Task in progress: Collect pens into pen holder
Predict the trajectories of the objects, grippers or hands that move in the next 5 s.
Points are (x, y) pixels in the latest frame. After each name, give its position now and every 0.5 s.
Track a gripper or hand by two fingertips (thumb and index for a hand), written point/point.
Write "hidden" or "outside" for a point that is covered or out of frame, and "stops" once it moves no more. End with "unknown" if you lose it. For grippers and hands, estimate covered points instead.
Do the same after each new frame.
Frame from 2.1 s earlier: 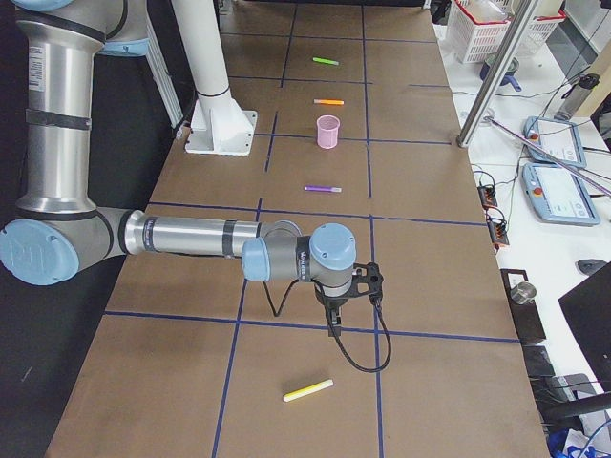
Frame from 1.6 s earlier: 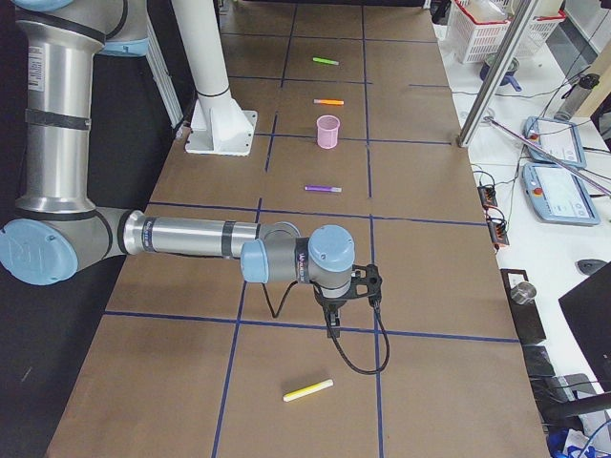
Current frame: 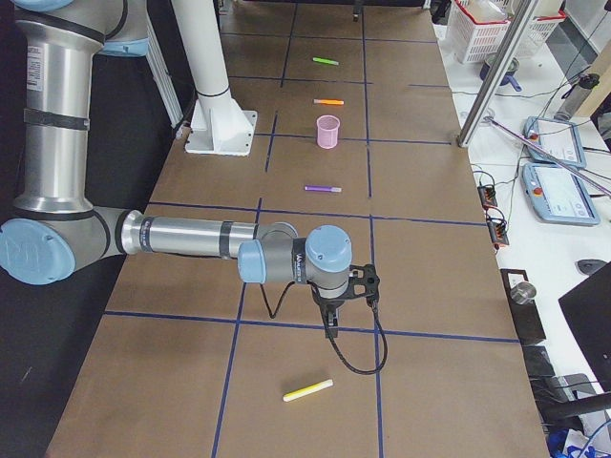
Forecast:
robot's left gripper: (357, 15)/(354, 23) (357, 31)/(352, 39) (357, 35)/(351, 44) (353, 42)/(347, 51) (350, 49)/(344, 57) (345, 47)/(339, 55) (341, 49)/(335, 56) (335, 54)/(328, 62) (331, 56)/(324, 64) stops
robot's right gripper: (329, 296)/(331, 330) (324, 310)/(325, 344) (306, 358)/(308, 393) (294, 373)/(294, 409) stops

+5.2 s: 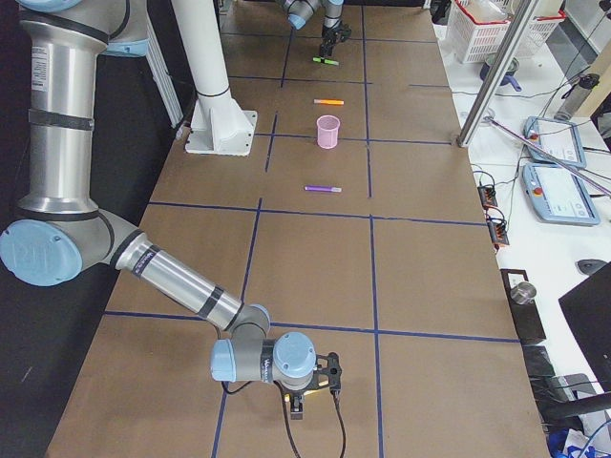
green pen: (326, 61) (326, 61) (326, 60) (327, 58) (338, 49) (346, 50) (354, 55) (361, 60) (357, 76) (346, 99) (344, 105)
robot's left gripper: (328, 56)/(321, 63) (325, 60)/(323, 63) (325, 61)/(323, 62) (325, 59)/(323, 61) (336, 48)/(334, 50) (351, 48)/(349, 49) (361, 50)/(359, 51) (363, 57)/(362, 58) (360, 85)/(358, 85) (346, 102)/(344, 103) (336, 107)/(333, 107)

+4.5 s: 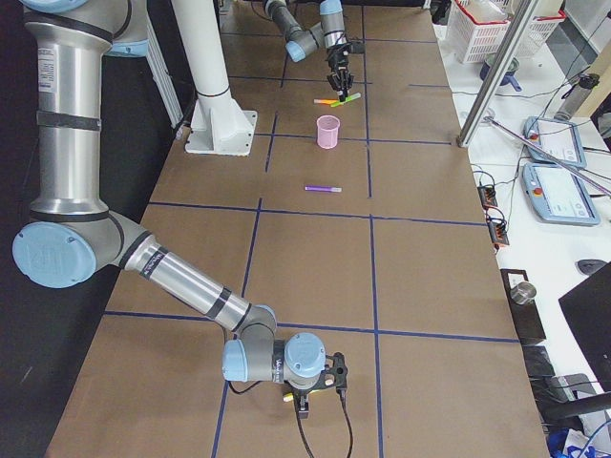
green pen: (346, 100) (344, 105) (343, 110) (342, 113) (341, 115) (341, 115) hidden hidden hidden hidden hidden
robot's left gripper: (345, 103)/(342, 103) (336, 107)/(334, 107) (342, 112)/(339, 112) (342, 118)/(339, 118) (342, 119)/(339, 119) (340, 119)/(337, 119) (343, 114)/(330, 114) (355, 98)/(344, 99) (365, 68)/(358, 73) (359, 64)/(352, 71) (358, 63)/(351, 71)

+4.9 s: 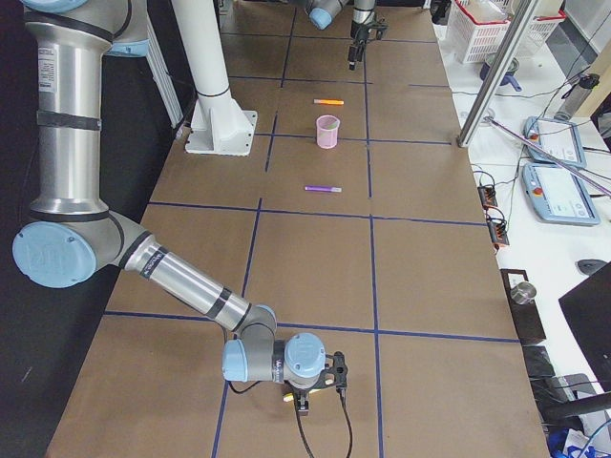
yellow pen: (308, 390) (308, 389) (308, 388) (308, 386) (319, 373) (332, 358) (343, 282) (353, 187) (345, 136) (328, 105) (329, 99)
robot's left gripper: (358, 63)/(351, 71) (358, 63)/(351, 71) (358, 63)/(351, 71) (358, 63)/(351, 71) (358, 63)/(351, 71) (356, 65)/(349, 73) (345, 75)/(337, 84) (337, 84)/(330, 94) (337, 87)/(331, 98) (338, 94)/(334, 104) (337, 95)/(333, 106)
robot's right gripper: (300, 370)/(301, 404) (299, 377)/(299, 400) (301, 379)/(300, 395) (300, 381)/(300, 394) (301, 383)/(301, 389) (320, 361)/(320, 367) (350, 290)/(350, 296) (350, 185)/(351, 190) (337, 119)/(337, 123) (321, 103)/(321, 107) (315, 95)/(314, 99)

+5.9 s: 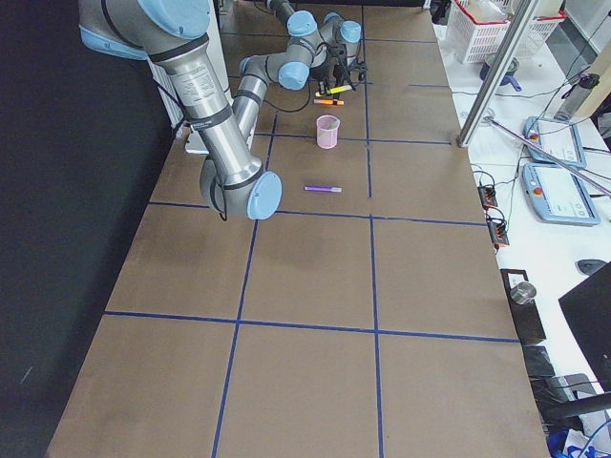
yellow pen: (334, 91) (338, 97) (342, 103) (342, 107) (339, 110) (337, 113) (335, 115) (335, 115) hidden hidden hidden
human hand: outside outside (603, 184)/(606, 176) outside outside outside outside outside outside (602, 230)/(597, 235) (599, 227)/(592, 232)
robot's right gripper: (329, 91)/(329, 95) (334, 95)/(335, 99) (338, 106)/(339, 110) (338, 112)/(339, 115) (332, 114)/(333, 117) (332, 116)/(332, 119) (331, 118)/(332, 121) (331, 118)/(332, 122) (329, 107)/(332, 121) (339, 97)/(343, 115) (345, 130)/(347, 147)

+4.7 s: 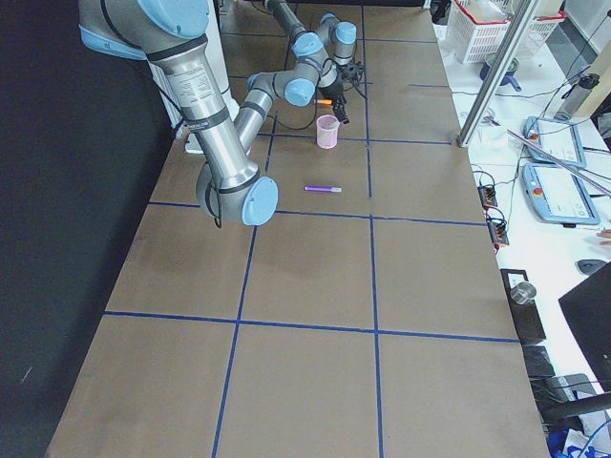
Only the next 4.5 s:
orange pen: (328, 102) hidden hidden hidden hidden (342, 84) (352, 69) (354, 67) (353, 70) (349, 78)
robot's left gripper: (336, 95)/(332, 106) (336, 95)/(332, 106) (334, 98)/(332, 106) (333, 102)/(332, 105) (335, 101)/(334, 103) (349, 85)/(348, 86) (358, 68)/(357, 69) (365, 60)/(364, 61) (364, 65)/(363, 65) (354, 75)/(353, 75)
robot's right gripper: (345, 107)/(347, 125) (342, 143)/(343, 160) (340, 152)/(341, 169) (340, 152)/(341, 169) (340, 153)/(341, 171) (337, 163)/(337, 180) (335, 175)/(333, 192) (331, 174)/(329, 191) (327, 175)/(325, 192) (326, 178)/(324, 195)

